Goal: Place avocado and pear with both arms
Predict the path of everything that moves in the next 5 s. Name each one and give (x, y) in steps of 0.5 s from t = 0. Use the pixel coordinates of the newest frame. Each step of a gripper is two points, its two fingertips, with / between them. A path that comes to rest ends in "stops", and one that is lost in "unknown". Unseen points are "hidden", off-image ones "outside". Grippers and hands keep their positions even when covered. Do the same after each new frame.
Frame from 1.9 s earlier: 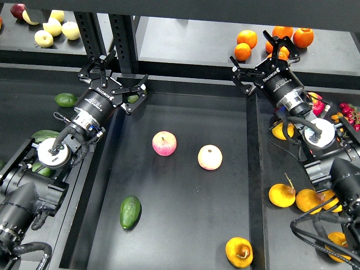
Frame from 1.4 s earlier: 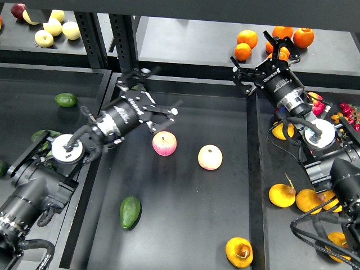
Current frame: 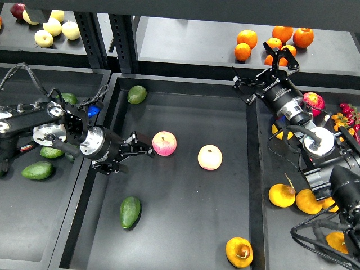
green avocado: (130, 212) (130, 212) (130, 212) (130, 212) (130, 212) (130, 212) (130, 209) (130, 201) (96, 169) (56, 154) (31, 164)
left gripper: (153, 153)/(126, 170) (148, 173)/(119, 184) (143, 191)/(114, 199) (141, 205)/(112, 210) (143, 208)/(114, 214) (144, 212)/(116, 218) (141, 212)/(120, 217) (139, 201)/(121, 205) (105, 166)/(89, 172) (67, 149)/(50, 158) (41, 158)/(24, 167)

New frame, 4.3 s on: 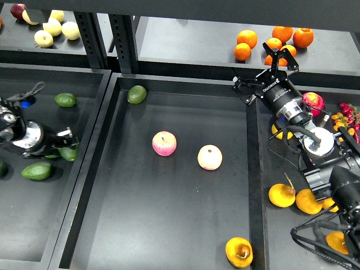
green avocado: (65, 151) (40, 160) (19, 171) (15, 184) (24, 194) (33, 205) stops
left gripper: (76, 146)/(59, 154) (50, 155)/(33, 163) (29, 166)/(12, 175) (26, 178)/(8, 189) (30, 185)/(13, 197) (37, 185)/(18, 199) (46, 169)/(24, 186) (60, 134)/(43, 157) (89, 87)/(86, 117) (116, 61)/(118, 96) (124, 64)/(134, 98)

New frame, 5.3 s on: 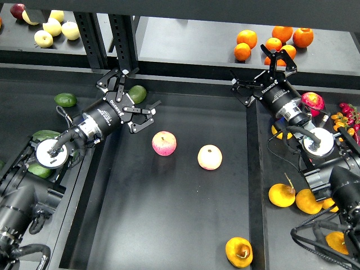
left gripper: (138, 69)/(160, 102) (126, 68)/(153, 95) (120, 71)/(149, 97) (118, 76)/(147, 101) stops
right gripper: (262, 46)/(231, 70) (255, 49)/(226, 75) (209, 55)/(192, 91) (200, 85)/(204, 125) (228, 133)/(247, 161) (246, 190)/(271, 216) (246, 217)/(272, 242) (242, 235)/(269, 259) (234, 241)/(261, 264) (233, 245)/(258, 268) (233, 245)/(252, 264)

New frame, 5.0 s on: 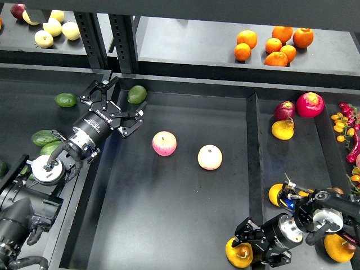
yellow pear: (239, 252) (237, 251) (222, 205) (257, 189) (291, 208) (300, 237) (297, 253) (299, 255) (295, 255) stops
left gripper: (118, 78)/(146, 102) (118, 77)/(146, 102) (118, 77)/(147, 102) (118, 76)/(147, 101) (118, 76)/(147, 101) (117, 76)/(146, 101) (117, 76)/(146, 101) (117, 76)/(146, 101) (114, 75)/(143, 100) (112, 76)/(141, 102) (108, 75)/(138, 98)
right gripper: (233, 245)/(253, 264) (234, 246)/(246, 259) (224, 199)/(231, 213) (261, 182)/(266, 198) (293, 201)/(298, 218) (301, 229)/(306, 245) (297, 245)/(305, 262) (301, 247)/(315, 268) (317, 229)/(330, 267) (320, 135)/(310, 175) (298, 93)/(274, 126)

